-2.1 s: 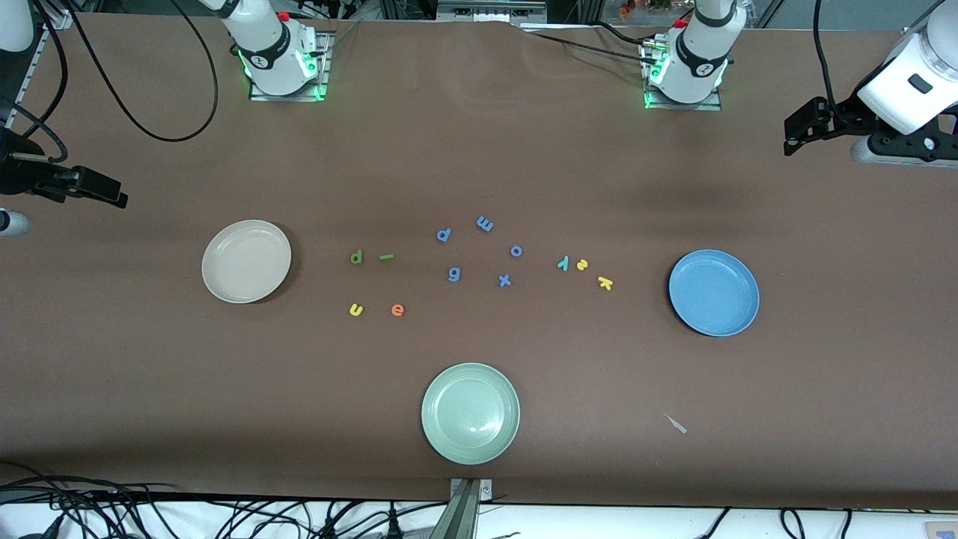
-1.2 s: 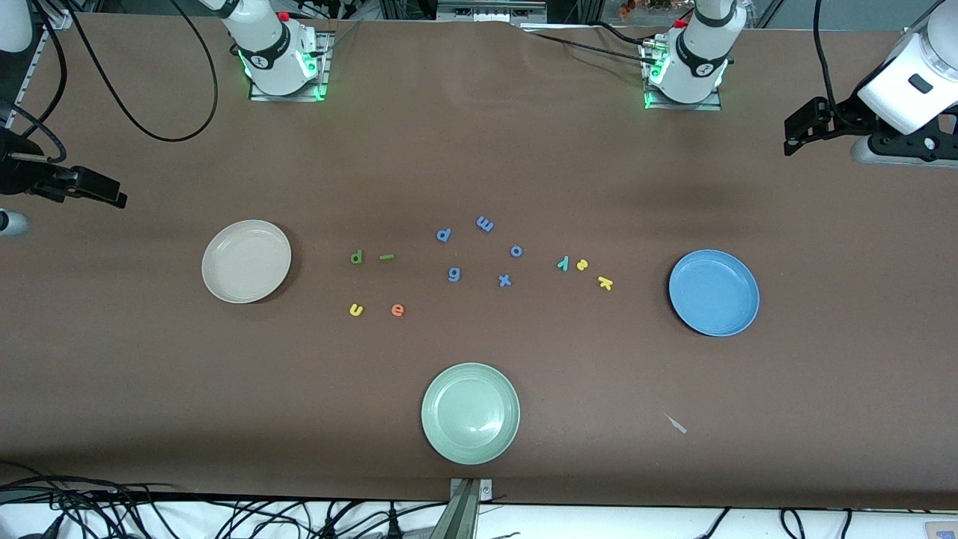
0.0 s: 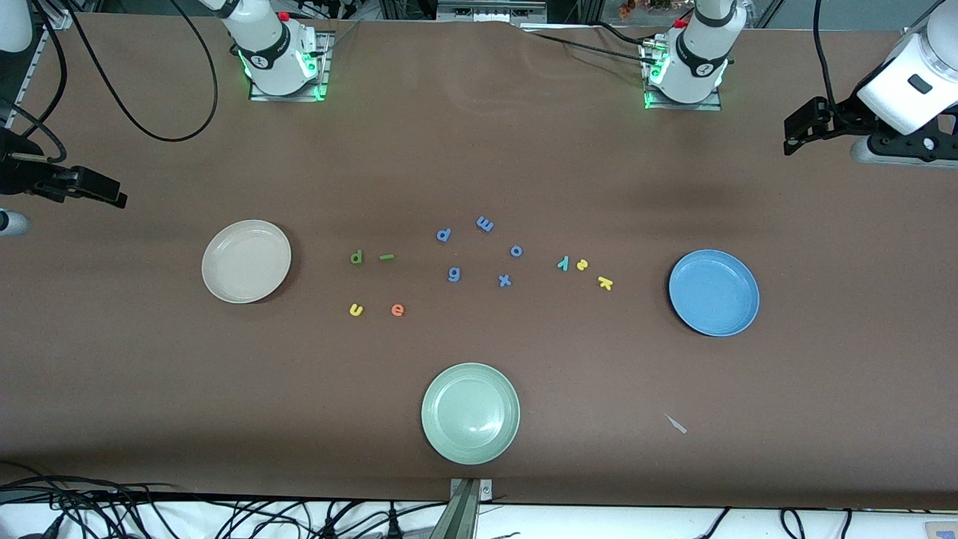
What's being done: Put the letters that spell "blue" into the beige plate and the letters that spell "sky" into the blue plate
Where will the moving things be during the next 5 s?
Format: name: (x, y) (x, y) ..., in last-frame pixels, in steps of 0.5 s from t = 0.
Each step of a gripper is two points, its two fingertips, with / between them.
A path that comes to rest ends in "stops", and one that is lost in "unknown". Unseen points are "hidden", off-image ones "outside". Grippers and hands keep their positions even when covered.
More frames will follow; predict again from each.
robot's left gripper: (786, 149)/(847, 153) (783, 150)/(844, 155) (716, 201)/(768, 210) (669, 257)/(714, 266) (664, 257)/(711, 267) (760, 166)/(816, 171) (806, 136)/(861, 136) stops

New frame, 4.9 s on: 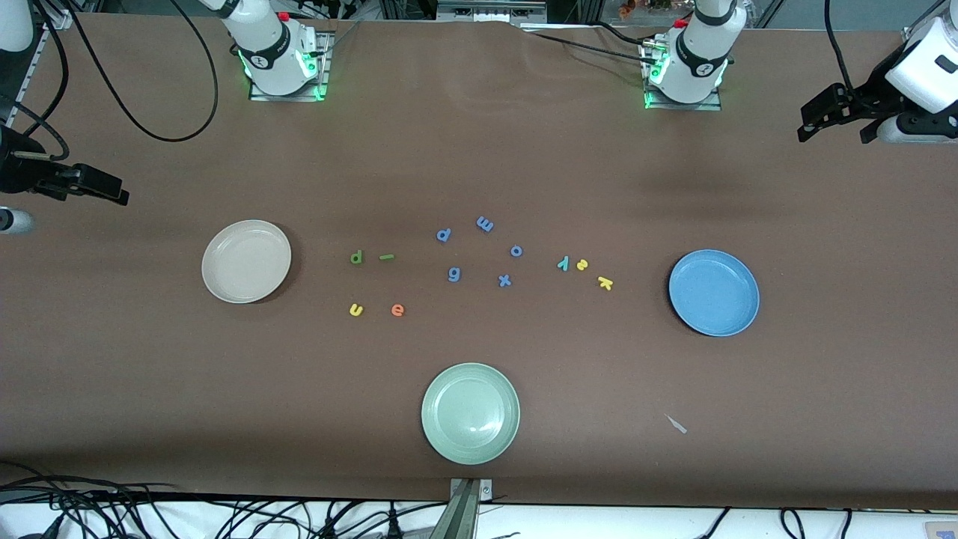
robot's left gripper: (799, 136)/(855, 137) (799, 136)/(855, 137) (799, 136)/(855, 137) (799, 136)/(855, 137) (763, 161)/(817, 165) (671, 239)/(716, 246) (616, 253)/(656, 264) (587, 272)/(624, 282) (585, 279)/(617, 288) (594, 282)/(610, 286) (600, 284)/(610, 286)
robot's right gripper: (70, 196)/(125, 200) (69, 196)/(125, 200) (69, 196)/(125, 200) (70, 196)/(125, 200) (92, 205)/(146, 206) (204, 261)/(252, 255) (295, 293)/(337, 296) (333, 297)/(371, 307) (336, 298)/(372, 309) (336, 305)/(370, 316) (343, 312)/(360, 317)

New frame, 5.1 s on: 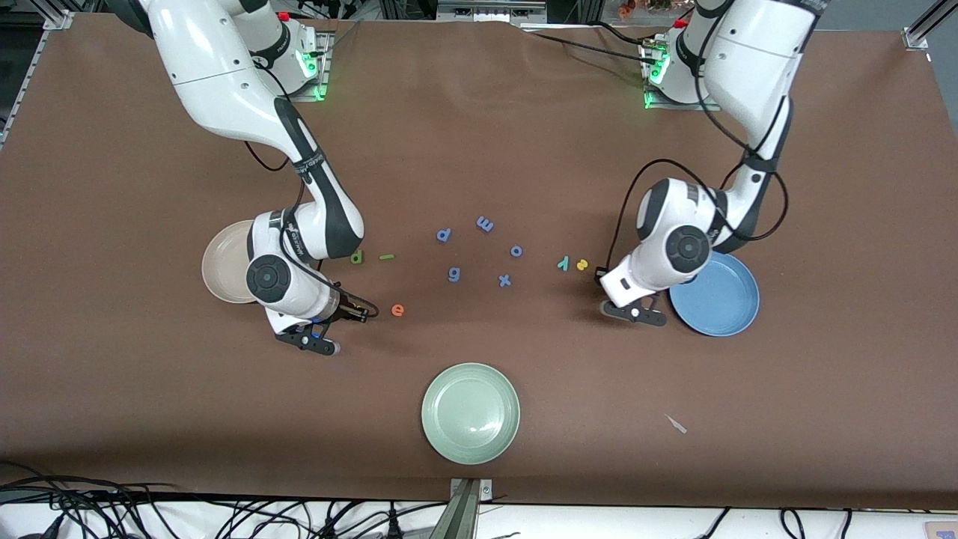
robot's left gripper: (605, 285)/(616, 287) (687, 274)/(698, 277) (691, 270)/(713, 278) (640, 266)/(671, 278) (577, 267)/(605, 279) (566, 263)/(594, 274) (565, 263)/(590, 272) (571, 265)/(588, 272) (571, 265)/(587, 271) (579, 267)/(581, 268) (570, 261)/(589, 269)
robot's right gripper: (345, 313)/(358, 317) (348, 314)/(358, 317) (286, 300)/(298, 300) (258, 273)/(268, 271) (260, 264)/(294, 261) (308, 257)/(348, 256) (330, 259)/(368, 258) (331, 257)/(368, 256) (344, 257)/(360, 257) (345, 257)/(356, 256) (283, 265)/(295, 263)

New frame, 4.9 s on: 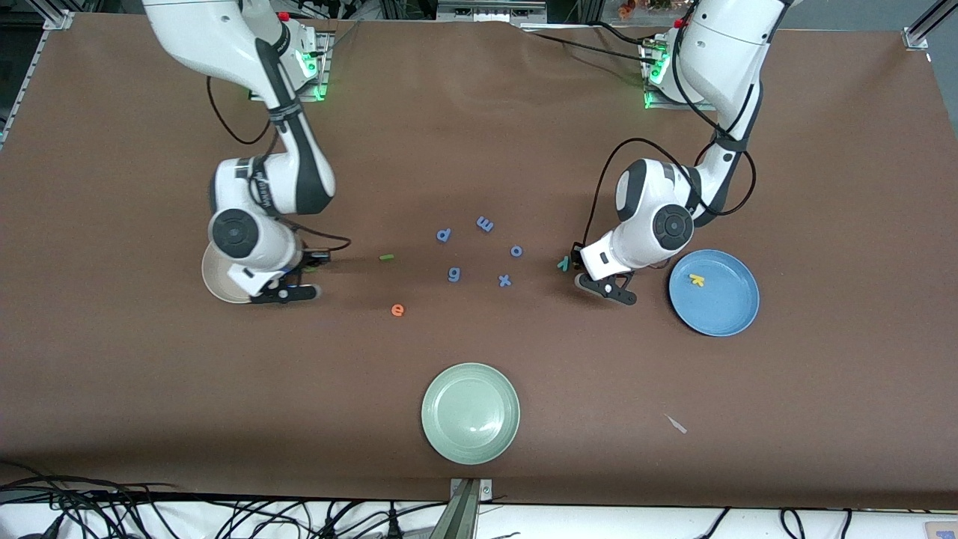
robot's left gripper: (574, 264)/(586, 269) (567, 259)/(592, 269) (586, 253)/(604, 260) (582, 252)/(607, 259) (566, 249)/(590, 256) (564, 252)/(586, 259) (563, 259)/(580, 264) (563, 259)/(579, 265) (561, 258)/(582, 265) (570, 261)/(579, 264) (579, 267)/(587, 269)
robot's right gripper: (304, 264)/(315, 263) (251, 267)/(263, 265) (248, 268)/(278, 265) (304, 258)/(341, 270) (351, 246)/(381, 270) (376, 243)/(400, 270) (377, 246)/(396, 269) (387, 256)/(393, 263) (389, 258)/(391, 260) (323, 257)/(326, 259) (262, 257)/(266, 258)

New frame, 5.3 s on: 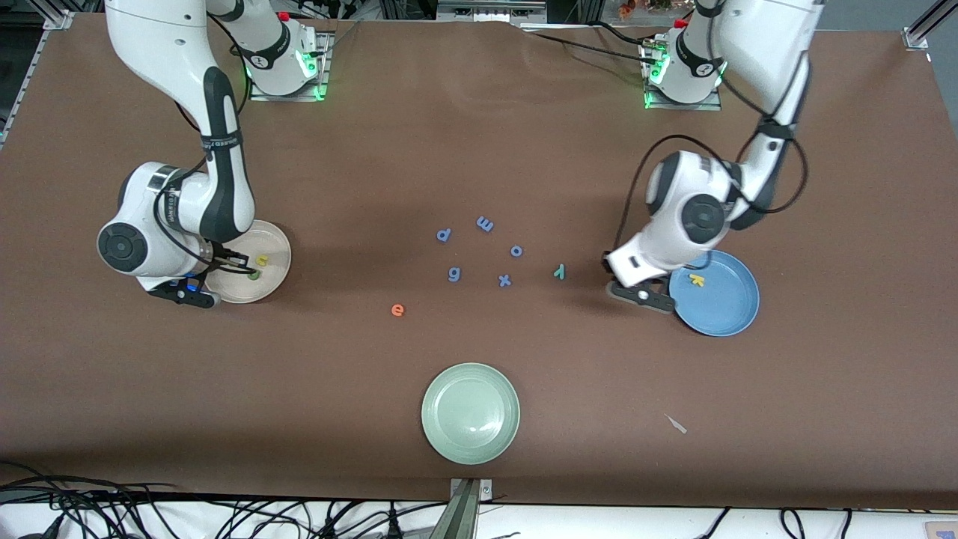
orange letter e: (397, 310) (397, 310) (397, 310) (397, 310) (397, 310) (397, 310) (397, 310) (387, 306) (377, 302) (368, 298) hidden
teal letter y: (560, 271) (560, 271) (560, 271) hidden hidden hidden hidden hidden hidden (720, 290) (720, 290)
robot's left gripper: (617, 275)/(625, 278) (703, 280)/(711, 283) (668, 277)/(695, 291) (572, 278)/(599, 288) (538, 270)/(566, 279) (538, 263)/(565, 271) (550, 268)/(556, 270) (619, 290)/(625, 292) (708, 277)/(714, 279) (718, 275)/(736, 282) (727, 258)/(765, 272)
robot's right gripper: (232, 256)/(236, 257) (248, 252)/(263, 254) (235, 252)/(276, 259) (301, 267)/(342, 272) (362, 288)/(400, 298) (381, 300)/(418, 309) (384, 302)/(414, 309) (393, 306)/(406, 309) (395, 307)/(406, 310) (328, 298)/(340, 299) (275, 268)/(287, 268)

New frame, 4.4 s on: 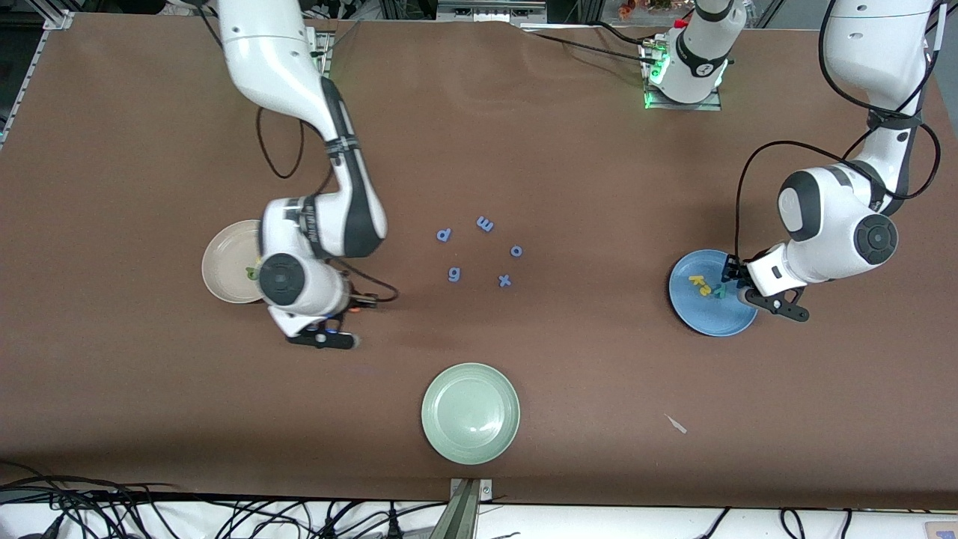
orange letter e: (368, 298) hidden hidden hidden hidden hidden (278, 262) stops
robot's left gripper: (719, 275)/(734, 281) (721, 261)/(759, 275) (755, 231)/(799, 250) (803, 167)/(858, 186) (794, 124)/(852, 138) (800, 138)/(859, 152) (800, 146)/(860, 158) stops
robot's right gripper: (345, 301)/(357, 302) (278, 271)/(290, 271) (261, 255)/(273, 256) (242, 254)/(279, 257) (250, 260)/(291, 262) (244, 261)/(285, 262) (218, 257)/(265, 249) (177, 244)/(228, 236) (138, 227)/(192, 222) (93, 200)/(149, 199) (80, 198)/(136, 199)

